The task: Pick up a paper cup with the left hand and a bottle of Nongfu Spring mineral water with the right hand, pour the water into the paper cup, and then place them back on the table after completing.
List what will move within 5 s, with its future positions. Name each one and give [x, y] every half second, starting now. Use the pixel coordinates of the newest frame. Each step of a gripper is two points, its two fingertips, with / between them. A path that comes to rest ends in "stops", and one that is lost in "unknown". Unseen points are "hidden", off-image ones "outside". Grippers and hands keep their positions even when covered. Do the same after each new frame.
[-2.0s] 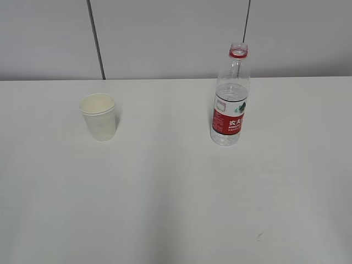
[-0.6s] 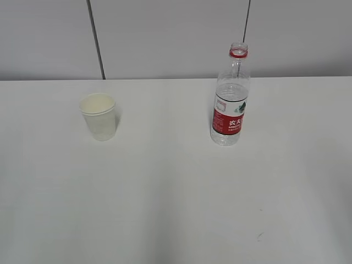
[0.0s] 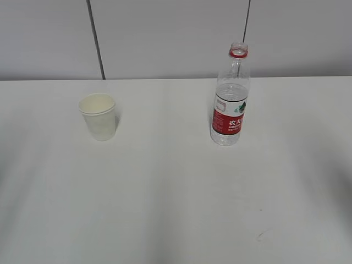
robot's left gripper: outside outside [27, 102]/[40, 106] [49, 111]/[61, 114] [55, 113]/[67, 116] [54, 134]/[82, 141] [73, 133]/[99, 140] [88, 120]/[112, 126] [96, 116]/[116, 119] [106, 119]/[120, 123] [107, 119]/[120, 123]
robot's right gripper: outside [339, 91]/outside [312, 100]/[344, 96] [290, 91]/[319, 86] [290, 85]/[319, 79] [290, 81]/[319, 76] [290, 80]/[320, 74] [290, 79]/[320, 74] [290, 79]/[320, 74] [285, 84]/[314, 78] [271, 91]/[297, 87]

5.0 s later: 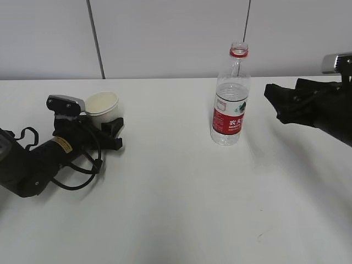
white paper cup: [103, 115] [103, 115] [103, 115] [103, 115] [103, 115] [107, 116] [127, 122] [153, 129] [170, 135] [174, 138] [176, 139]
robot's left gripper: [107, 119]/[120, 123] [107, 118]/[120, 122] [107, 118]/[120, 122] [107, 118]/[120, 122] [107, 118]/[120, 122] [108, 119]/[121, 123] [127, 125]/[139, 131] [159, 135]/[171, 143] [174, 139]/[185, 148] [179, 142]/[190, 151] [181, 144]/[192, 154]
robot's right gripper: [271, 91]/[297, 87] [254, 107]/[278, 100] [241, 119]/[267, 111] [227, 108]/[251, 103] [217, 108]/[240, 103] [217, 106]/[235, 102] [220, 104]/[235, 101] [222, 105]/[238, 98] [226, 105]/[240, 91] [228, 105]/[238, 86] [230, 105]/[237, 85]

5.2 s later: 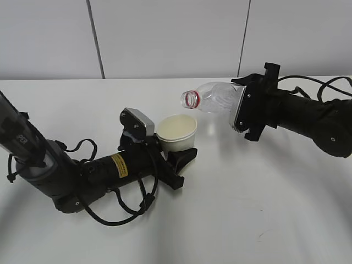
water bottle with red label: [232, 98] [233, 96] [234, 94] [234, 93] [234, 91] [234, 90] [234, 89] stops
robot's right gripper: [230, 103]/[236, 82] [234, 100]/[239, 80] [236, 94]/[240, 74] [236, 95]/[239, 74] [236, 91]/[238, 71] [238, 90]/[240, 69] stops

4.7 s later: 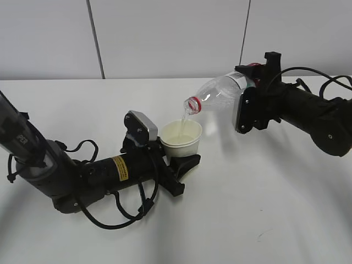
white paper cup: [181, 146] [179, 144] [175, 140] [171, 136] [159, 126] [133, 117] [113, 113] [102, 112] stops
water bottle with red label: [235, 87] [236, 85] [240, 80] [248, 73] stops
robot's left gripper: [184, 149]/[195, 160] [183, 147]/[194, 157] [177, 141]/[189, 150] [175, 139]/[187, 148] [162, 131]/[175, 137] [137, 121]/[150, 126] [114, 115]/[128, 119] [104, 117]/[118, 120] [104, 117]/[118, 120] [98, 114]/[118, 118] [99, 107]/[119, 112]
robot's right gripper: [238, 89]/[242, 68] [237, 89]/[243, 68] [238, 86]/[251, 68] [237, 84]/[255, 77] [237, 86]/[254, 85] stops

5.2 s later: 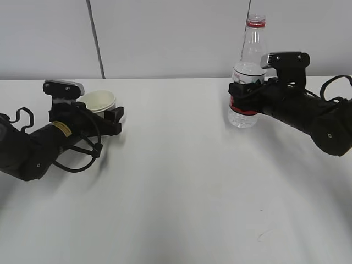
water bottle with red label: [248, 75] [245, 83] [242, 90] stops
robot's left gripper: [99, 107]/[119, 111] [90, 111]/[111, 116] [80, 122]/[103, 127] [80, 123]/[103, 128] [80, 123]/[103, 128] [80, 123]/[103, 128] [80, 121]/[102, 126] [72, 114]/[96, 119] [51, 122]/[77, 127] [14, 163]/[46, 164] outside/[12, 195]
robot's right gripper: [234, 87]/[252, 85] [234, 87]/[252, 85] [229, 100]/[245, 98] [228, 101]/[244, 97] [225, 101]/[247, 97] [226, 100]/[250, 95] [234, 103]/[258, 98] [248, 113]/[274, 107] [276, 121]/[305, 117] [327, 145]/outside [351, 189]/outside

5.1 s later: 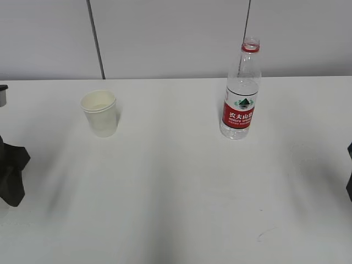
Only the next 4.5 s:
robot's left gripper: outside/[9, 195] outside/[1, 199] outside outside stops

